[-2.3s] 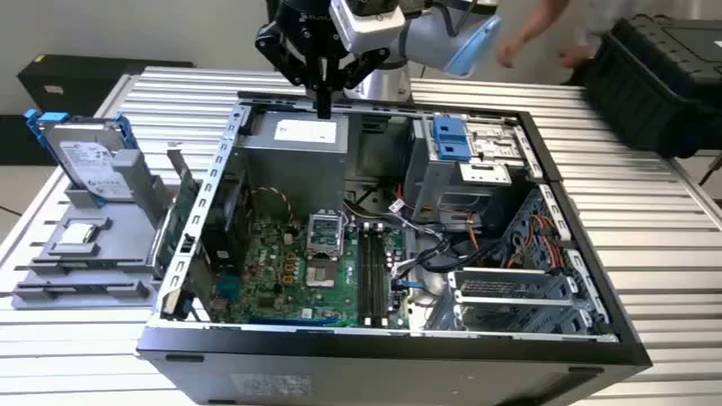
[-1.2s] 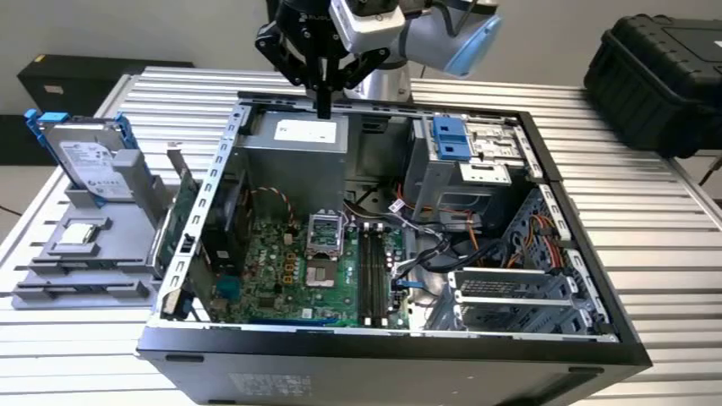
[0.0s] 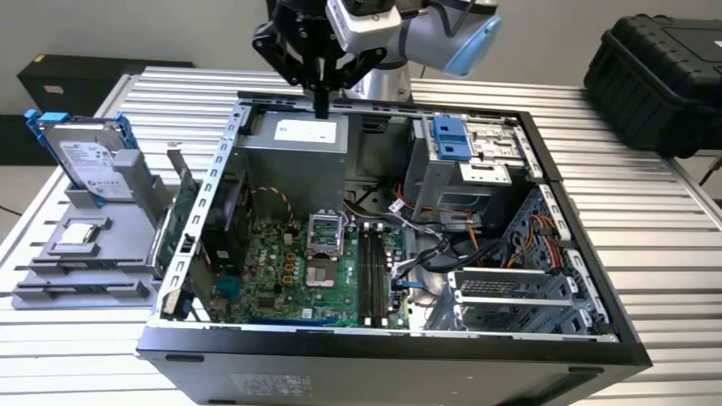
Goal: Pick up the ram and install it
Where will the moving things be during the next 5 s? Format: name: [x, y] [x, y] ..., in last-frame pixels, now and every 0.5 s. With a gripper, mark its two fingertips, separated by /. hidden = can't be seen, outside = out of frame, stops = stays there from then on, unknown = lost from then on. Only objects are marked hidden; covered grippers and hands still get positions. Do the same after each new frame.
gripper: [320, 114]/[320, 114] [315, 114]/[315, 114] [308, 114]/[308, 114] [300, 113]/[300, 113] [291, 113]/[291, 113] [282, 113]/[282, 113] [273, 113]/[273, 113] [263, 112]/[263, 112] [251, 112]/[251, 112] [240, 112]/[240, 112] [228, 111]/[228, 111]

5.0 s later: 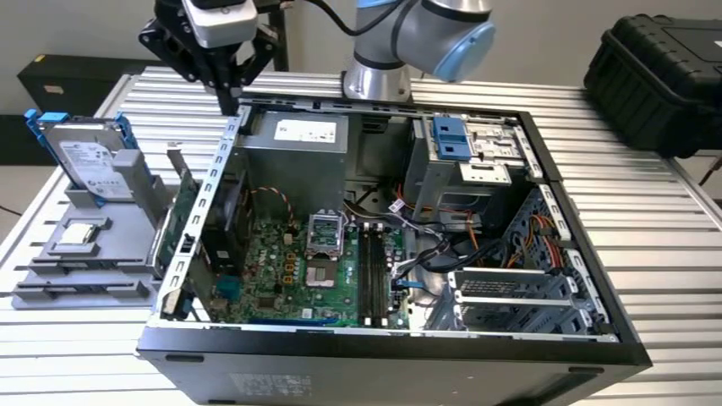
gripper: [228, 111]/[228, 111] [217, 111]/[217, 111] [206, 110]/[206, 110] [195, 110]/[195, 110] [185, 109]/[185, 109] [175, 109]/[175, 109] [167, 109]/[167, 109] [160, 109]/[160, 109] [149, 108]/[149, 108] [138, 108]/[138, 108] [127, 107]/[127, 107]

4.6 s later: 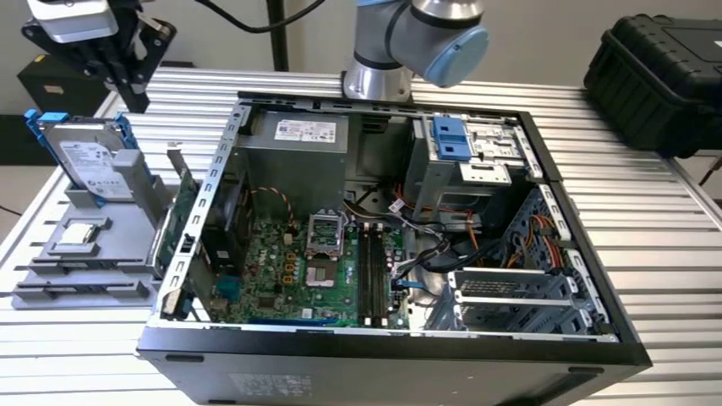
gripper: [136, 108]/[136, 108] [125, 107]/[125, 107] [114, 107]/[114, 107] [103, 107]/[103, 107] [93, 106]/[93, 106] [82, 106]/[82, 106] [71, 106]/[71, 106] [62, 105]/[62, 105] [54, 105]/[54, 105] [47, 105]/[47, 105] [39, 105]/[39, 105]

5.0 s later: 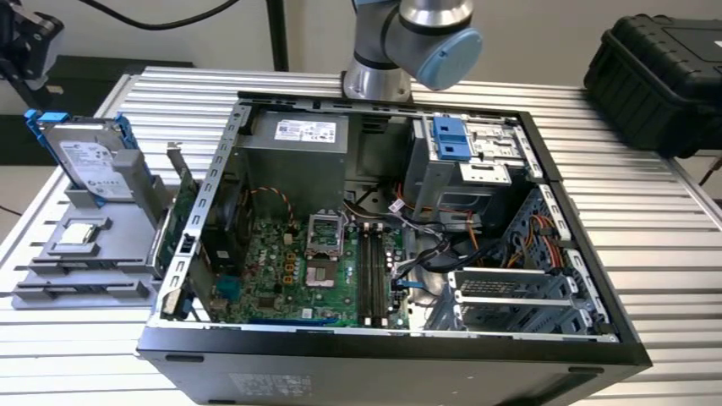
gripper: [39, 105]/[39, 105] [31, 104]/[31, 104] [23, 104]/[23, 104] [15, 104]/[15, 104] [13, 104]/[13, 104] [12, 105]/[12, 105] [11, 107]/[11, 107] [9, 109]/[9, 109] [7, 111]/[7, 111] stops

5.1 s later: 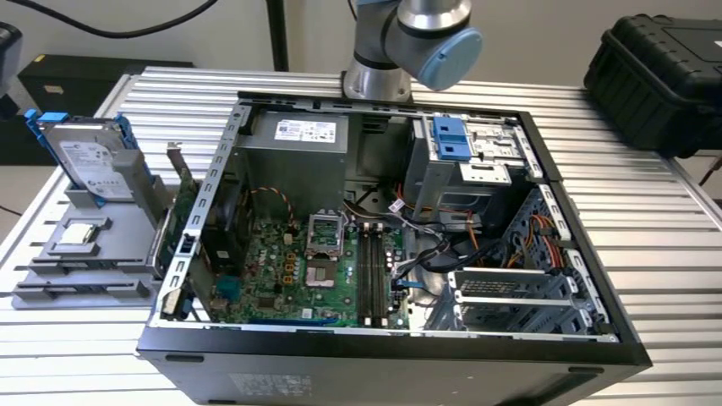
gripper: [3, 115]/[3, 115] [1, 117]/[1, 117] outside outside outside outside outside outside stops

